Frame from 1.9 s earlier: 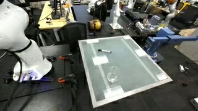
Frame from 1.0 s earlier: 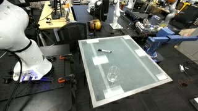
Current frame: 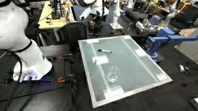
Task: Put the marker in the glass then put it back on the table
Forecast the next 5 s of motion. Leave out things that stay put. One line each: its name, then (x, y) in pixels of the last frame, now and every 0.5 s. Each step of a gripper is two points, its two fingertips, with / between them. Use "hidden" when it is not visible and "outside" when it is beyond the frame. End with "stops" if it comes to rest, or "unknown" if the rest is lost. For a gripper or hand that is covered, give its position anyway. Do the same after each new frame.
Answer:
black and white marker: (105, 51) (105, 51) (105, 51) (105, 51) (105, 51) (105, 51) (105, 51) (105, 50) (109, 48) (114, 45) (117, 46)
gripper: (98, 36)/(100, 31) (100, 43)/(102, 37) (103, 48)/(104, 41) (105, 50)/(105, 44) (105, 52)/(106, 46) (105, 53)/(106, 47) (105, 52)/(106, 49) (106, 51)/(106, 50) (110, 49)/(110, 48) (116, 46)/(116, 45) (120, 46)/(121, 46)

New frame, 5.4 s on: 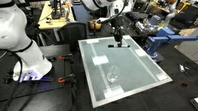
black and white marker: (119, 46) (119, 49) (118, 51) (118, 54) (118, 58) (117, 62) (118, 65) (118, 68) (118, 70) (117, 71) (114, 71)
gripper: (120, 47)/(121, 46) (120, 49)/(121, 49) (119, 51)/(120, 51) (118, 55)/(120, 55) (118, 58)/(120, 58) (116, 62)/(119, 62) (116, 66)/(119, 66) (117, 69)/(120, 69) (118, 70)/(120, 71) (117, 71)/(120, 72) (113, 69)/(124, 70)

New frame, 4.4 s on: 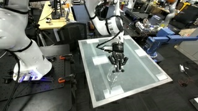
black and white marker: (118, 71) (115, 71) (113, 71) stops
gripper: (117, 71)/(120, 72) (114, 70)/(123, 71) (114, 66)/(127, 67) (117, 60)/(131, 60) (117, 55)/(131, 54) (119, 50)/(132, 47) (119, 48)/(129, 44) (118, 48)/(125, 42) (116, 46)/(120, 39) (116, 46)/(118, 38) (117, 47)/(117, 38)

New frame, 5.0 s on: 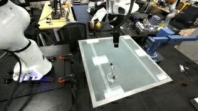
gripper: (117, 47)/(117, 38) (116, 44)/(115, 34) (114, 42)/(111, 30) (118, 43)/(113, 31) (122, 47)/(115, 36) (123, 49)/(114, 38) (124, 48)/(115, 37) (127, 48)/(116, 39) (123, 50)/(111, 43) (122, 51)/(109, 45) (121, 55)/(108, 50)

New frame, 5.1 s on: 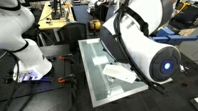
gripper: (121, 55)/(108, 51) (120, 55)/(107, 51) (120, 59)/(107, 57) (119, 61)/(106, 61) (118, 59)/(106, 61) (117, 59)/(106, 61) (116, 63)/(104, 65) (114, 64)/(104, 66) (112, 64)/(105, 66) (110, 64)/(108, 65) (111, 65)/(109, 65)

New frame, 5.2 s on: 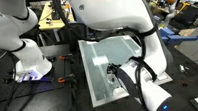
black and white marker: (112, 72) (113, 71) (114, 68) (114, 63) (113, 57) (112, 50) (111, 45) (112, 45) (116, 47) (117, 48) (118, 49)
gripper: (112, 65)/(109, 65) (113, 64)/(110, 64) (113, 61)/(111, 61) (114, 56)/(111, 56) (113, 49)/(110, 49) (111, 41)/(109, 41) (108, 37)/(106, 37) (112, 38)/(110, 38) (117, 41)/(115, 41) (118, 42)/(117, 42) (121, 44)/(119, 43)

